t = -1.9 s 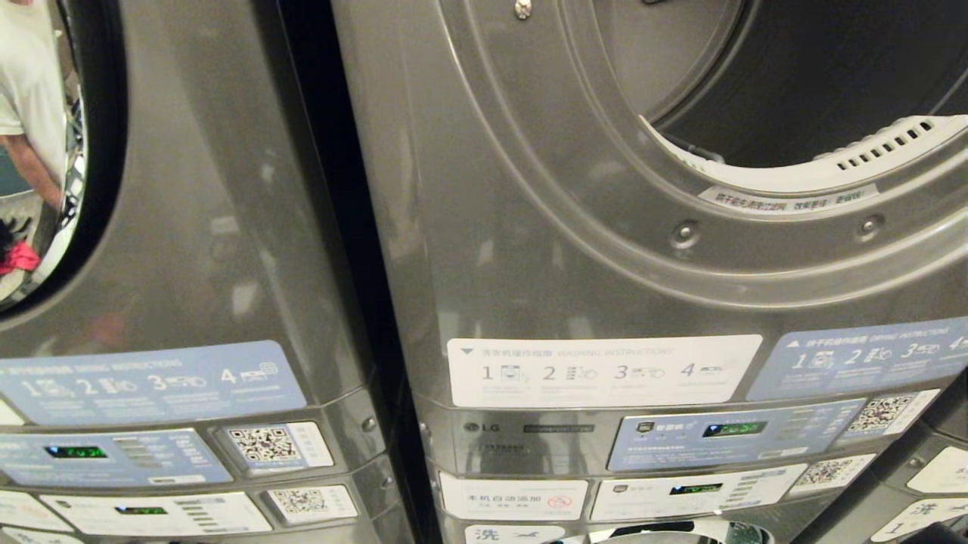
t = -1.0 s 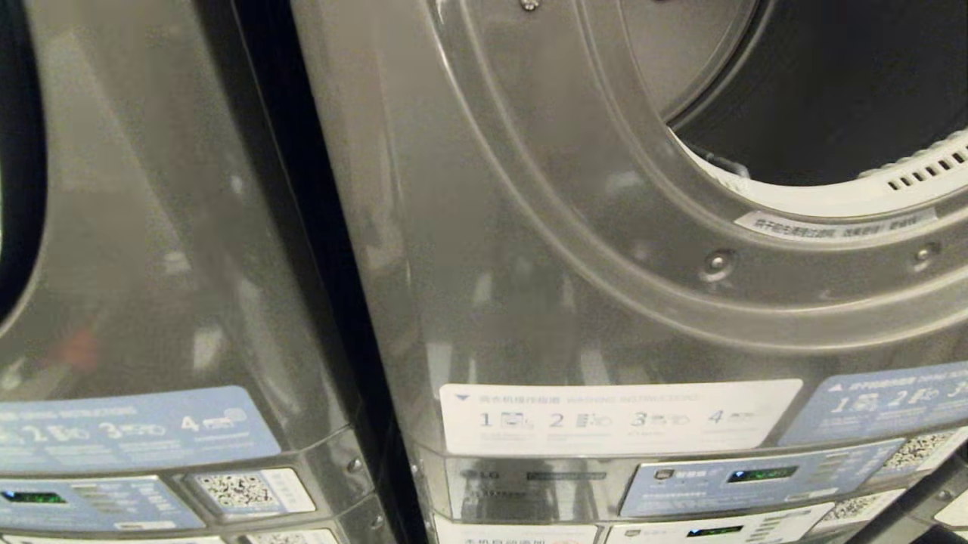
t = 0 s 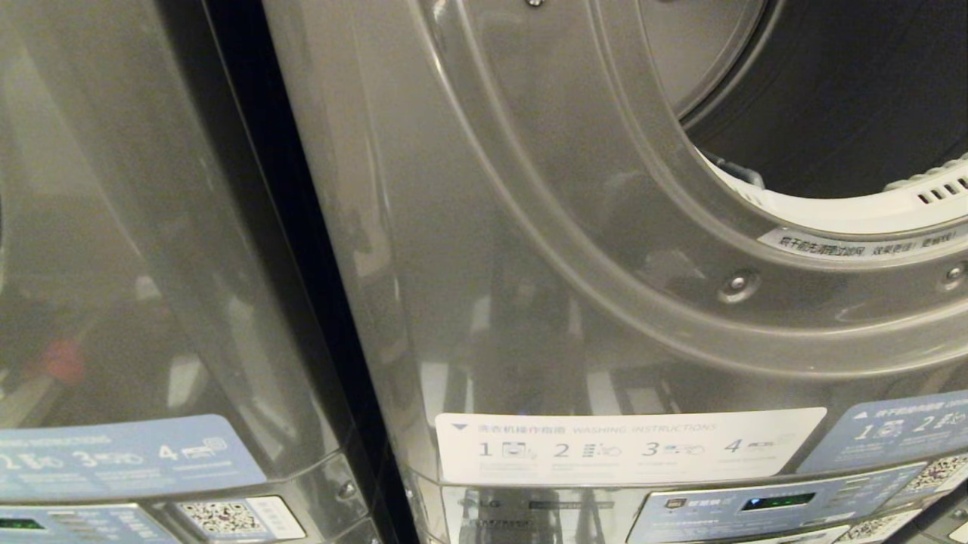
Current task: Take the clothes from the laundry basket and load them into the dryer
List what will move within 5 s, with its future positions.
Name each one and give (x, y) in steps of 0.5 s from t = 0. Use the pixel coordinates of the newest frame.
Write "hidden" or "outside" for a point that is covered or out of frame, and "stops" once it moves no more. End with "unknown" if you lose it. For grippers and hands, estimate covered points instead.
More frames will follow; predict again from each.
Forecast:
black garment: hidden (915, 506) (935, 435) (901, 297) (893, 272) (887, 260) (872, 263) (866, 300) (869, 336) stops

